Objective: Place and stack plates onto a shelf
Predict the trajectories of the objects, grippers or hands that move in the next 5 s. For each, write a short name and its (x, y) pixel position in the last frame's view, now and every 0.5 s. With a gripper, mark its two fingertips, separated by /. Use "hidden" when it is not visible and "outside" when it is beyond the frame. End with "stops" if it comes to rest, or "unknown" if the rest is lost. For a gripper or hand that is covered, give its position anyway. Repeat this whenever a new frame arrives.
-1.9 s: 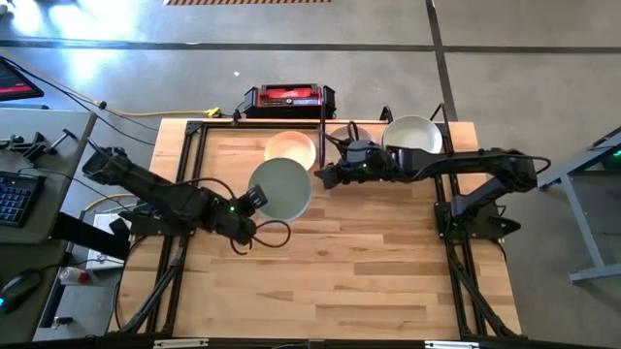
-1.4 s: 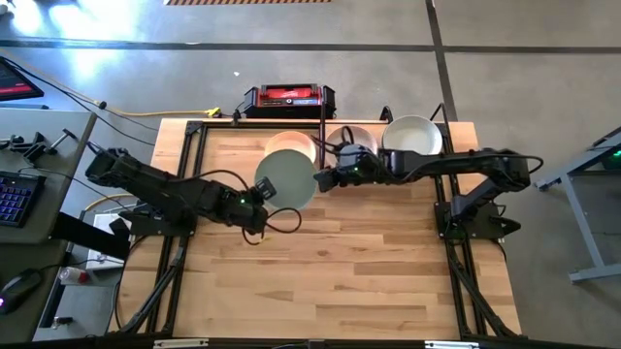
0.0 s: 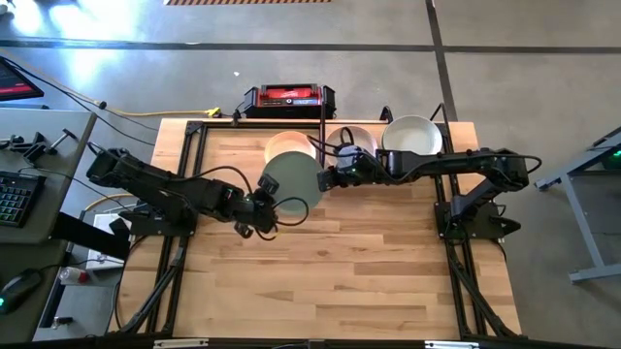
green bowl: (293, 182) (300, 172) (308, 162) (334, 147) (360, 133) (358, 142) (353, 146) stops
robot's left gripper: (276, 201)/(273, 205) (275, 198)/(274, 206) (274, 181)/(275, 189) (272, 173)/(275, 181) (272, 169)/(276, 177) (270, 161)/(275, 169) (270, 161)/(275, 169) (270, 161)/(275, 169) (267, 162)/(271, 170) (278, 165)/(280, 173) (282, 171)/(281, 179)
robot's right gripper: (319, 177)/(319, 177) (322, 171)/(322, 171) (333, 156)/(333, 156) (362, 124)/(362, 124) (387, 124)/(387, 124) (381, 135)/(381, 135) (374, 140)/(374, 140) (373, 138)/(377, 138) (365, 137)/(368, 137) (361, 146)/(364, 144) (361, 155)/(364, 153)

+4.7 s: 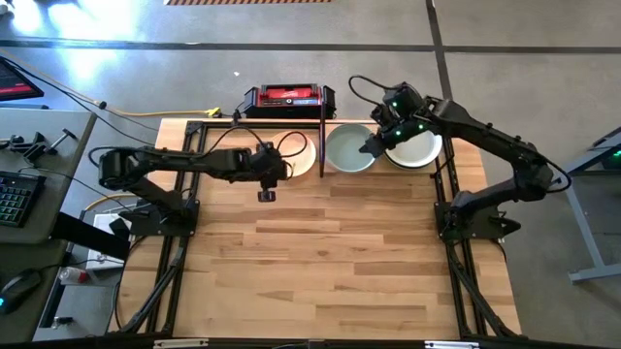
peach bowl: (290, 153) (290, 153) (287, 153) (282, 152) (280, 146) (275, 133) (285, 129) (296, 125) (304, 124) stops
robot's left gripper: (280, 168)/(280, 176) (282, 173)/(281, 180) (281, 174)/(280, 181) (280, 180)/(280, 180) (279, 175)/(279, 175) (269, 161)/(269, 161) (274, 152)/(274, 152) (281, 150)/(281, 150) (289, 148)/(289, 148) (293, 152)/(292, 153) (293, 152)/(292, 153)
robot's right gripper: (360, 151)/(363, 149) (361, 156)/(364, 154) (361, 156)/(364, 154) (361, 156)/(364, 153) (360, 157)/(364, 154) (356, 152)/(363, 148) (336, 129)/(342, 123) (332, 125)/(337, 119) (332, 125)/(335, 122) stops

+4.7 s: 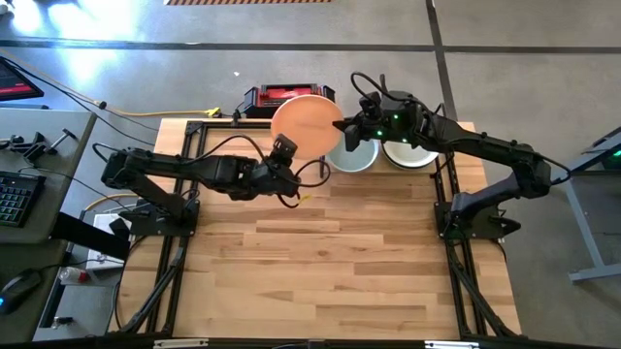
peach bowl: (308, 127) (307, 128) (308, 121) (310, 117) (327, 105) (342, 103) (347, 119) (353, 136) (352, 144) stops
robot's left gripper: (293, 151)/(292, 153) (293, 153)/(293, 155) (294, 152)/(294, 154) (292, 143)/(293, 148) (286, 140)/(289, 149) (270, 136)/(277, 145) (260, 131)/(268, 140) stops
robot's right gripper: (334, 124)/(334, 124) (335, 123)/(335, 123) (337, 117)/(337, 117) (338, 114)/(338, 114) (347, 103)/(347, 103) (378, 101)/(378, 101) (391, 119)/(391, 119) (377, 133)/(377, 133) (373, 140)/(373, 140) (369, 140)/(373, 140) (377, 137)/(382, 137)

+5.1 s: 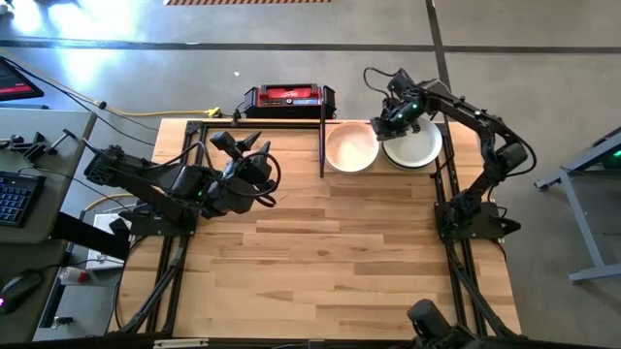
robot's left gripper: (261, 132)/(268, 141) (261, 132)/(268, 141) (260, 132)/(268, 140) (260, 132)/(268, 141) (260, 132)/(268, 141) (260, 132)/(268, 141) (250, 139)/(257, 149) (237, 153)/(244, 160) (257, 183)/(261, 191) (257, 190)/(259, 198) (254, 197)/(255, 204)
robot's right gripper: (377, 140)/(382, 140) (373, 145)/(378, 144) (372, 149)/(377, 147) (372, 149)/(377, 147) (369, 152)/(374, 151) (370, 150)/(375, 149) (359, 145)/(363, 141) (350, 156)/(352, 151) (349, 181)/(351, 177) (344, 181)/(344, 177) (343, 190)/(343, 186)

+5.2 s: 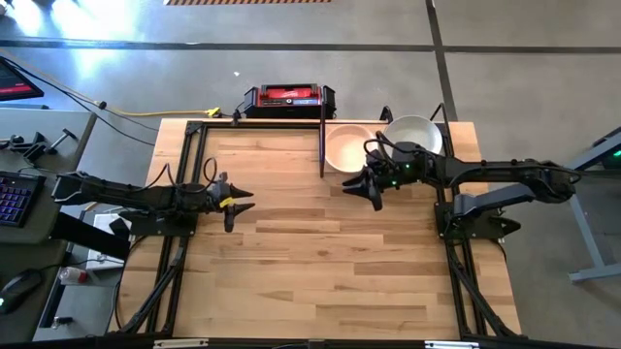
robot's left gripper: (254, 197)/(255, 205) (253, 194)/(255, 202) (253, 193)/(255, 202) (253, 193)/(255, 202) (253, 193)/(255, 202) (250, 188)/(252, 196) (243, 181)/(245, 190) stops
robot's right gripper: (343, 191)/(343, 186) (363, 201)/(362, 195) (380, 194)/(380, 189) (380, 200)/(381, 194) (381, 204)/(382, 198) (381, 204)/(382, 198) (387, 196)/(387, 190) stops

